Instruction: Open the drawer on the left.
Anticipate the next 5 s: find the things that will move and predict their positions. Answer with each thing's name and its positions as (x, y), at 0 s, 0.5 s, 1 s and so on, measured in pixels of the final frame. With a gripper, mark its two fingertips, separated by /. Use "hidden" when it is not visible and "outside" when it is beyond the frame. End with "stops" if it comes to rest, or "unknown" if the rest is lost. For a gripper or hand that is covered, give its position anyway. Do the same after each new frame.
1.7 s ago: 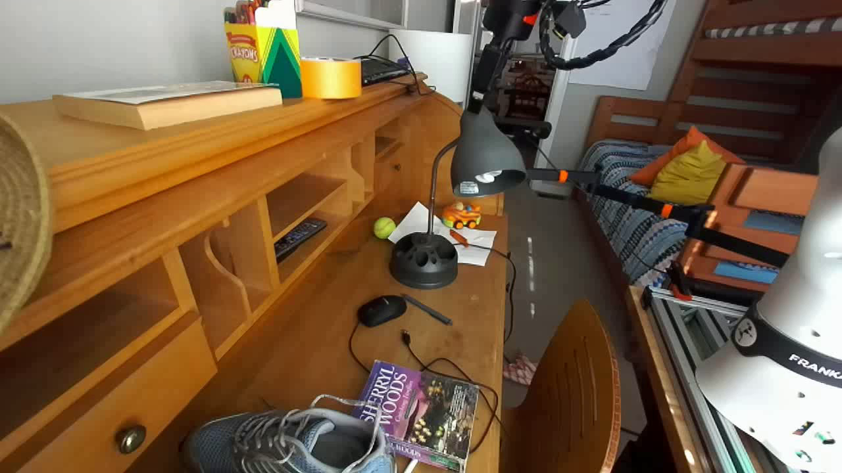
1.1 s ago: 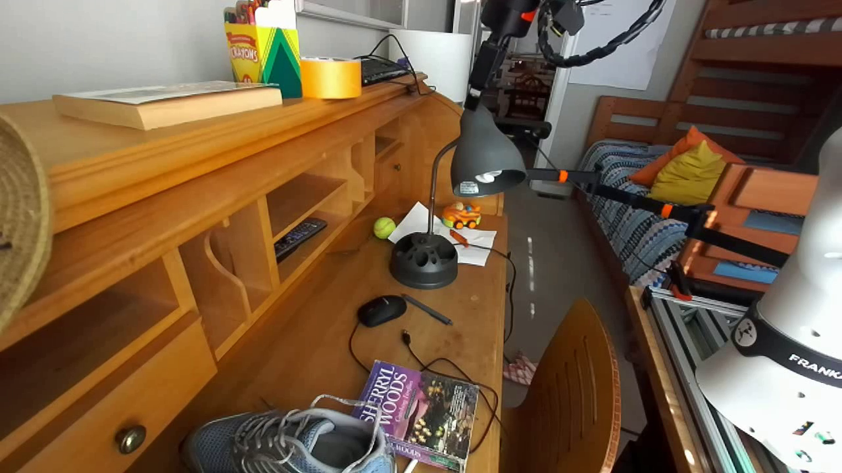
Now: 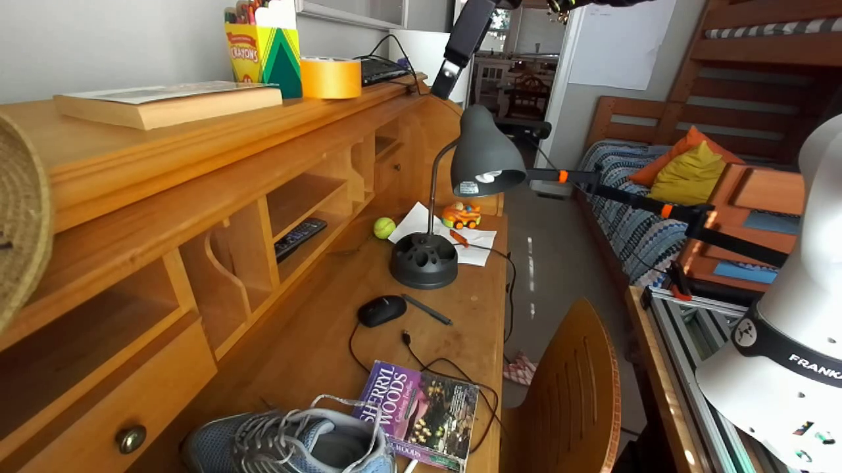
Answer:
gripper: (444, 90)/(439, 99) (437, 141)/(437, 159) (396, 202)/(375, 235) (383, 245)/(360, 289) (382, 245)/(358, 290) (321, 286)/(279, 356) (253, 320)/(173, 404) (229, 354)/(139, 441) (214, 362)/(123, 445) (198, 388)/(123, 463) (191, 397)/(118, 469)

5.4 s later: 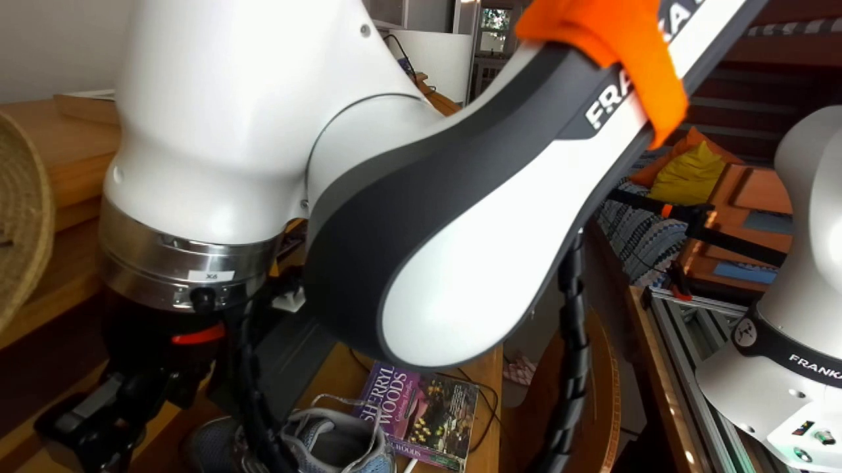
wooden drawer with brass knob: (111, 413) (111, 413) (111, 413) (111, 413) (111, 413) (111, 413) (113, 413) (119, 414) (128, 414) (136, 414) (141, 414)
gripper: (178, 402)/(116, 462) (178, 402)/(121, 460) (160, 416)/(124, 456) (145, 428)/(122, 454) (146, 429)/(122, 455) (153, 430)/(129, 456) (182, 445)/(160, 472) (208, 455)/outside (214, 455)/outside (219, 451)/outside (222, 450)/outside

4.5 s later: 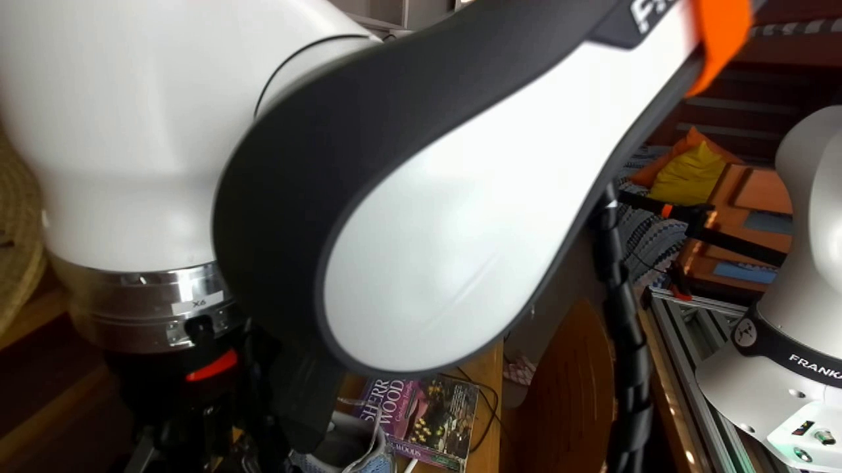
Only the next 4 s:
gripper: (219, 451)/outside (222, 450)/outside (223, 449)/outside (229, 449)/outside (255, 466)/outside outside (223, 390)/outside (226, 246)/(130, 308) (308, 162)/(263, 187)

